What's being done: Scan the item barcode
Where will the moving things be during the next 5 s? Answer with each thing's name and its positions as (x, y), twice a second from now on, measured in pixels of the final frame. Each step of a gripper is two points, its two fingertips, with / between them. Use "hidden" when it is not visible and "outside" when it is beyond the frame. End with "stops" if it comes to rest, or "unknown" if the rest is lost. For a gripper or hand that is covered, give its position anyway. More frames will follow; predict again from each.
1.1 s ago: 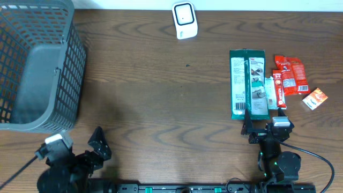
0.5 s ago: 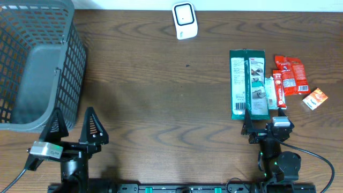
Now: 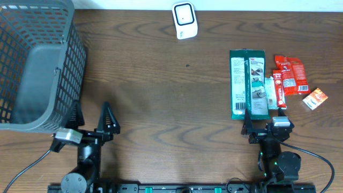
robot's left gripper: (80, 99)/(107, 101) (94, 108)/(118, 105) (99, 107)/(127, 111) (99, 107)/(127, 112) (93, 104)/(122, 107) (95, 108)/(123, 110) stops

